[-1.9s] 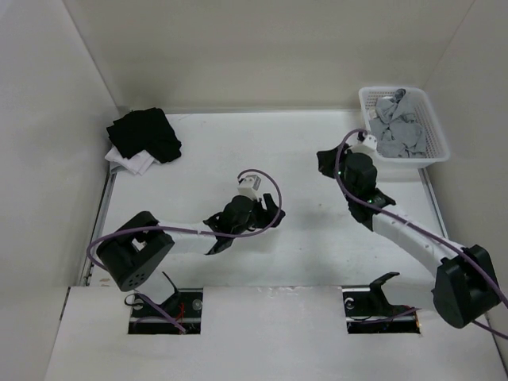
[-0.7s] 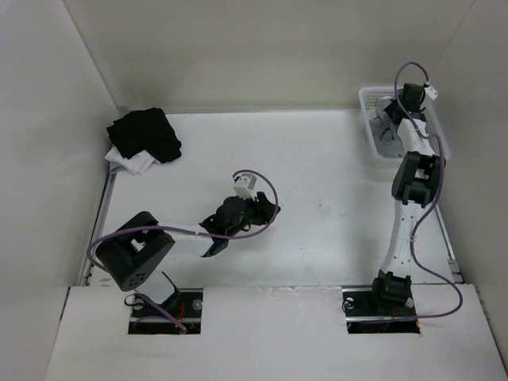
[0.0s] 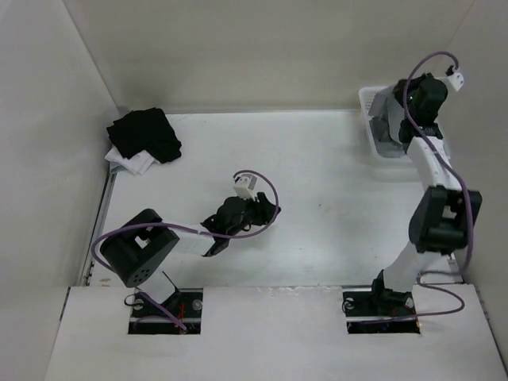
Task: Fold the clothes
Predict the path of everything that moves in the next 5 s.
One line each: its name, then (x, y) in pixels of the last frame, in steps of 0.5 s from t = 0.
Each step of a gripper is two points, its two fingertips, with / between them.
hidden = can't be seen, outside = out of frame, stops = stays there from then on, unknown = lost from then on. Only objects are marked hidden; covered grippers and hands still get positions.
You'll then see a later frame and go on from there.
gray tank top: (394, 121) (330, 163) (287, 190) (277, 194) (270, 198) (267, 200) (267, 200) (262, 191) (259, 185) (258, 188) (258, 191)
robot's left gripper: (269, 205)/(279, 207) (228, 171)/(238, 169) (212, 182)/(222, 177) (219, 192)/(229, 186) (213, 207)/(223, 200) (220, 213)/(231, 208) (223, 203)/(229, 200) (226, 198)/(229, 197) (221, 164)/(223, 163) (171, 159)/(173, 159) (200, 163)/(202, 161)
robot's right gripper: (401, 80)/(401, 80) (392, 32)/(392, 32) (279, 138)/(279, 138) (253, 159)/(253, 159) (254, 232)/(265, 232) (271, 173)/(278, 174) (280, 149)/(290, 151) (285, 159)/(287, 160) (293, 126)/(293, 126) (345, 129)/(345, 129) (304, 139)/(304, 139)

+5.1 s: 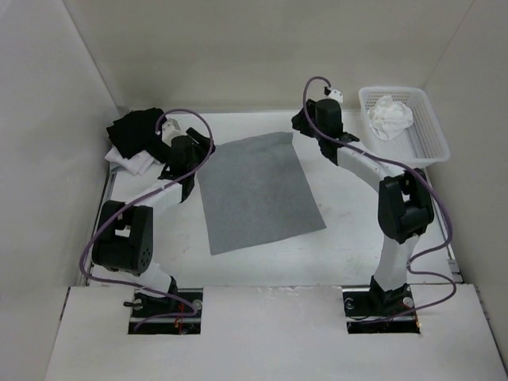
gray tank top: (258, 191) (257, 191) (256, 190) (256, 190) (254, 189) (250, 189) (248, 189) (251, 184) (256, 176) (261, 168) (258, 134)
robot's left gripper: (201, 149)/(212, 140) (205, 209)/(211, 206) (206, 248)/(214, 243) (212, 252)/(216, 249) (209, 241)/(211, 240) (194, 223)/(196, 222) (201, 222)/(204, 221) (202, 221)/(205, 220) (186, 177)/(188, 176) (106, 122)/(108, 121) (169, 85)/(171, 84)
robot's right gripper: (293, 119)/(301, 122) (297, 188)/(297, 188) (301, 195)/(301, 195) (300, 196)/(301, 196) (308, 198)/(316, 201) (313, 223)/(321, 226) (306, 234)/(313, 236) (308, 235)/(308, 235) (339, 184)/(339, 184) (402, 101)/(402, 101) (340, 54)/(340, 54)

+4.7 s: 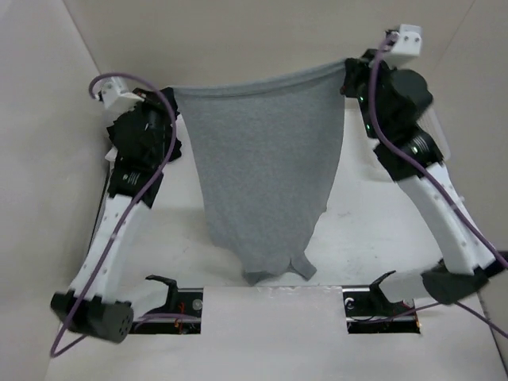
gray tank top: (263, 164) (254, 107) (246, 102) (242, 179) (243, 199) (251, 157) (257, 121) (255, 102) (252, 83) (256, 105) (252, 170)
robot's left gripper: (167, 88)/(169, 87) (141, 31)/(143, 29) (144, 92)/(146, 91) (162, 196)/(163, 195) (168, 231)/(170, 229) (153, 144)/(154, 143) (65, 66)/(67, 64) (148, 65)/(150, 63) (135, 23)/(137, 21) (160, 108)/(162, 106) (156, 188)/(158, 186)
robot's right gripper: (349, 58)/(349, 58) (345, 1)/(345, 1) (334, 84)/(334, 84) (317, 212)/(317, 212) (311, 261)/(311, 261) (353, 152)/(353, 152) (443, 53)/(443, 53) (366, 31)/(366, 31) (367, 2)/(367, 2) (354, 102)/(354, 102) (340, 195)/(340, 195)

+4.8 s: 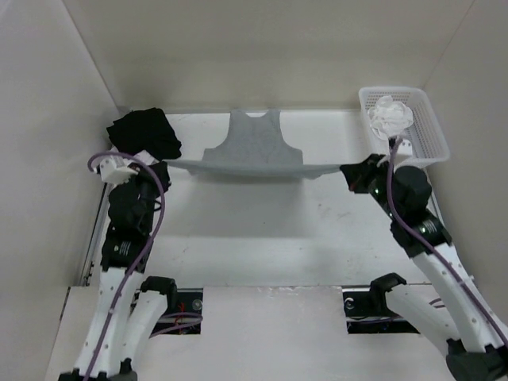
gray tank top: (254, 152) (248, 209) (250, 202) (252, 185) stops
robot's left gripper: (161, 162)/(163, 161) (166, 220)/(168, 219) (176, 199)/(178, 197) (189, 144)/(191, 142) (198, 173)/(204, 168) (190, 212)/(198, 204) (194, 214)/(199, 209) (192, 211)/(194, 208) (193, 210)/(195, 207) (190, 216)/(195, 211) (194, 214)/(198, 211)
robot's right gripper: (343, 164)/(343, 164) (320, 242)/(320, 242) (320, 206)/(320, 206) (315, 145)/(315, 145) (316, 161)/(318, 162) (311, 212)/(317, 214) (311, 213)/(319, 217) (308, 212)/(315, 216) (305, 213)/(313, 218) stops

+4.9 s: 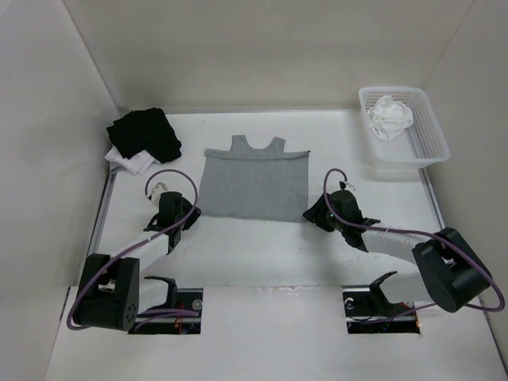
gray tank top: (255, 183) (255, 183) (255, 183) (255, 189) (249, 227) (250, 231) (256, 203) (256, 196) (256, 202) (253, 206) (252, 206)
robot's left gripper: (194, 214)/(198, 209) (195, 213)/(197, 211) (195, 210)/(197, 209) (187, 185)/(188, 183) (137, 183)/(139, 182) (187, 183)/(189, 182) (191, 152)/(193, 150) (190, 184)/(191, 183) (191, 209)/(192, 208) (184, 219)/(188, 214) (241, 208)/(246, 206)
robot's right gripper: (304, 214)/(312, 219) (304, 214)/(312, 219) (305, 219)/(306, 219) (316, 200)/(316, 200) (358, 202)/(358, 202) (320, 185)/(320, 185) (316, 150)/(316, 150) (321, 186)/(321, 186) (318, 214)/(318, 214) (316, 216)/(322, 219) (298, 205)/(298, 205)

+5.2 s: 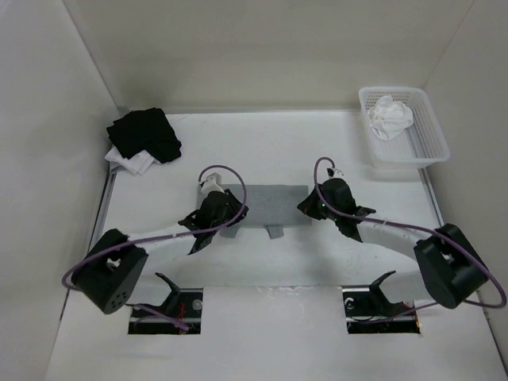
gray tank top: (252, 206) (251, 209) (251, 209) (249, 209) (259, 211) (266, 212) (262, 211) (250, 212) stops
robot's left gripper: (241, 208)/(246, 206) (230, 222)/(235, 220) (253, 208)/(258, 207) (249, 220)/(254, 219) (253, 224)/(258, 222) (258, 222)/(261, 222) (227, 214)/(230, 213) (213, 211)/(215, 210) (226, 210)/(231, 208) (216, 215)/(225, 211) (212, 218)/(222, 214)
robot's right gripper: (298, 205)/(298, 205) (293, 223)/(294, 224) (306, 213)/(314, 219) (297, 210)/(302, 214) (303, 216)/(303, 216) (317, 207)/(317, 207) (265, 190)/(265, 190) (230, 202)/(233, 202) (247, 198)/(247, 198) (265, 220)/(272, 221) (268, 221)/(277, 222)

